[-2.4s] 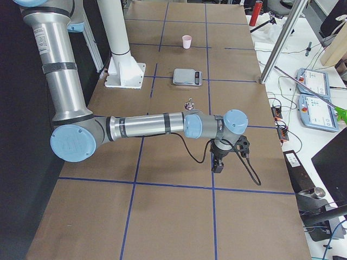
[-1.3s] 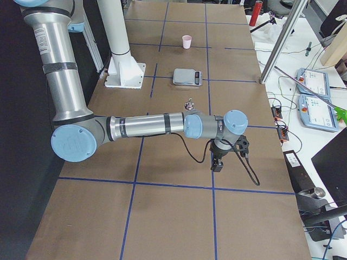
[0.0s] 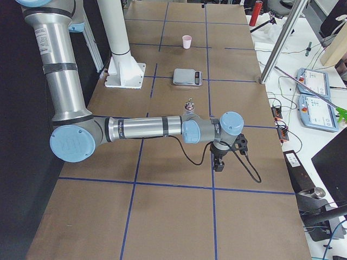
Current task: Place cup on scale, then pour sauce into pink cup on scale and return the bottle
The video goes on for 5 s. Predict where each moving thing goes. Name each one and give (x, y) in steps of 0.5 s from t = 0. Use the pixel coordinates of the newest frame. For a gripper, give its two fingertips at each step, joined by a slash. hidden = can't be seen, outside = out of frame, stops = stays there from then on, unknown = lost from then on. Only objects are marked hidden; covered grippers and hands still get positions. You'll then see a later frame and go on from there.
pink cup: (187, 42) (187, 42) (187, 42) (187, 42) (187, 42) (187, 42) (188, 42) (189, 48) (189, 58) (188, 61) (187, 65)
robot's left gripper: (205, 6)/(202, 9) (201, 19)/(201, 23) (196, 28)/(196, 33) (192, 33)/(191, 38) (191, 34)/(190, 39) (189, 36)/(187, 41) (187, 40)/(187, 41) (192, 43)/(192, 43) (186, 57)/(187, 57) (183, 66)/(183, 66) (184, 66)/(184, 66)
robot's right gripper: (212, 151)/(215, 168) (209, 151)/(213, 168) (209, 148)/(213, 165) (209, 147)/(213, 164) (208, 148)/(213, 165) (208, 148)/(212, 164) (208, 147)/(212, 164) (208, 146)/(212, 163) (208, 143)/(213, 159) stops

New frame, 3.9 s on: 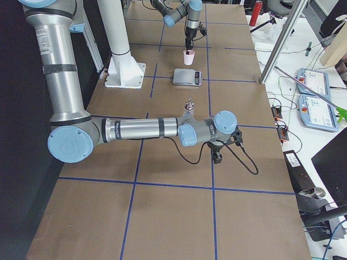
pink cup: (189, 57) (188, 61) (187, 65) (186, 68) stops
robot's left gripper: (187, 55)/(187, 56) (183, 65)/(183, 66) (184, 66)/(184, 66) (185, 66)/(185, 66) (184, 65)/(185, 67) (189, 52)/(190, 54) (193, 47)/(195, 48) (195, 45)/(197, 47) (196, 40)/(197, 42) (198, 36)/(199, 38) (199, 35)/(200, 37)
robot's right gripper: (208, 143)/(213, 159) (208, 142)/(213, 158) (208, 141)/(213, 158) (207, 141)/(212, 158) (206, 140)/(211, 156) (203, 120)/(206, 136) (193, 90)/(193, 105) (176, 95)/(175, 109) (174, 104)/(174, 117) (175, 105)/(174, 117) (178, 109)/(177, 120)

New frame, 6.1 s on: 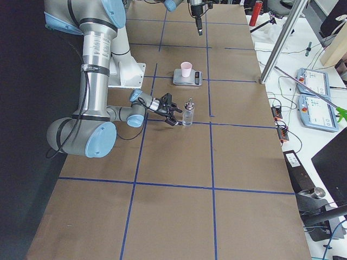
clear glass sauce bottle: (188, 114) (188, 114) (189, 111) (190, 108) (190, 104) (192, 96) (195, 85) (194, 80) (192, 76) (193, 73) (195, 71)
robot's left gripper: (199, 34)/(200, 36) (199, 34)/(200, 36) (199, 34)/(200, 36) (199, 34)/(200, 36) (199, 34)/(200, 36) (199, 33)/(200, 35) (200, 30)/(201, 33) (200, 26)/(201, 29) stops
robot's right gripper: (182, 113)/(182, 124) (184, 111)/(184, 122) (190, 111)/(190, 122) (191, 111)/(191, 122) (194, 107)/(194, 116) (196, 94)/(197, 101) (198, 86)/(200, 90) (195, 78)/(197, 78) (194, 79)/(197, 75) (196, 77)/(199, 71) (197, 76)/(201, 68)

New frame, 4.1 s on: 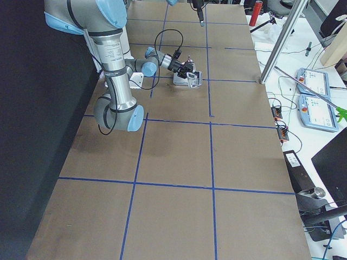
clear glass sauce bottle: (191, 75) (193, 73) (195, 71) (196, 69) (197, 69) (195, 71) (192, 74) (189, 78) (188, 89) (187, 101) (186, 105)
robot's right gripper: (194, 79)/(198, 75) (196, 77)/(200, 70) (197, 76)/(201, 67) (199, 75)/(202, 65) (199, 75)/(203, 65) (198, 77)/(201, 70) (194, 77)/(196, 76) (193, 79)/(194, 84) (192, 94)/(191, 101) (191, 102)/(190, 109) (191, 104)/(190, 111)

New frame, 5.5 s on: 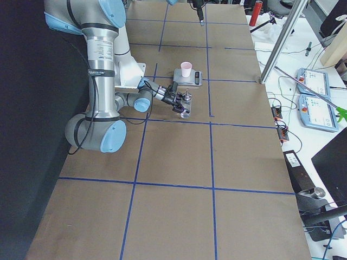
robot's left gripper: (201, 24)/(202, 27) (201, 24)/(202, 27) (201, 24)/(202, 27) (201, 24)/(202, 27) (201, 23)/(202, 26) (201, 23)/(202, 26) (201, 23)/(202, 26) (201, 24)/(202, 27) (201, 24)/(202, 27) (202, 24)/(202, 28) (208, 18)/(206, 23)
robot's right gripper: (191, 105)/(190, 112) (191, 106)/(189, 113) (190, 107)/(189, 114) (189, 105)/(187, 115) (188, 105)/(186, 115) (184, 104)/(182, 114) (177, 105)/(176, 115) (170, 118)/(169, 131) (172, 144)/(173, 158) (197, 154)/(199, 170) (223, 155)/(229, 172)

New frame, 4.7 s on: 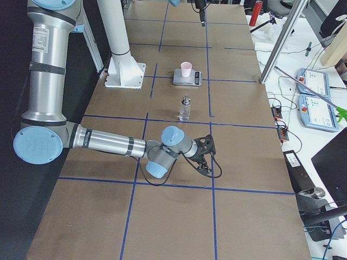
robot's left gripper: (203, 23)/(203, 27) (209, 14)/(207, 19) outside/(207, 1) outside/(197, 1) outside/(196, 3) outside/(200, 1) outside/(199, 2) stops
robot's right gripper: (206, 154)/(209, 171) (223, 158)/(230, 175) (214, 158)/(220, 176) (205, 161)/(209, 179) (200, 156)/(203, 174) (206, 148)/(209, 166) (207, 151)/(211, 169) stops

